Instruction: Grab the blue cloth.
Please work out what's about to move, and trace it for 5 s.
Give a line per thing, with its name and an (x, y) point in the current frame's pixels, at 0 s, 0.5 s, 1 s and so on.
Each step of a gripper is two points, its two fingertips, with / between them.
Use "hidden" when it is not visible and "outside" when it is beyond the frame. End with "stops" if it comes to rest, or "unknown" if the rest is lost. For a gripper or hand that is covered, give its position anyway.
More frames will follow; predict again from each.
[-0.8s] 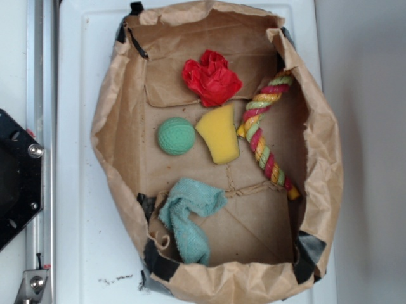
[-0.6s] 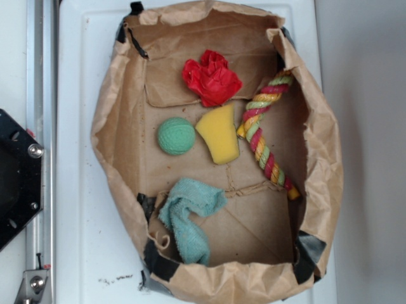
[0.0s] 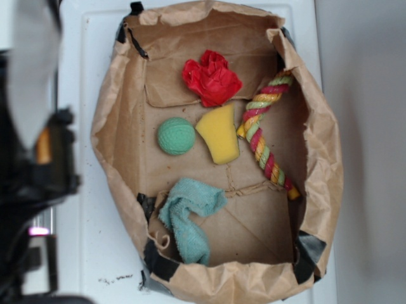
black robot gripper: (6, 149)/(51, 149) (128, 133)/(178, 136) (166, 132)/(217, 128) (173, 133)/(223, 125) (189, 136)/(233, 114) (163, 160)/(205, 137) (159, 175)/(199, 155) (165, 177)/(205, 158) (168, 177)/(208, 160) (171, 186)/(209, 171) (176, 191)/(203, 180)

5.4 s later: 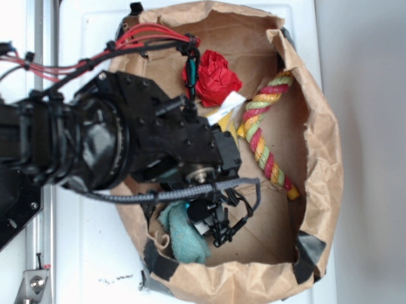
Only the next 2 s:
blue cloth: (185, 222) (176, 219) (175, 214) (171, 207) (159, 202)
black robot gripper: (179, 193)/(198, 187) (177, 188)/(190, 184) (183, 185)/(198, 183) (183, 174)/(199, 174) (166, 153)/(183, 153)

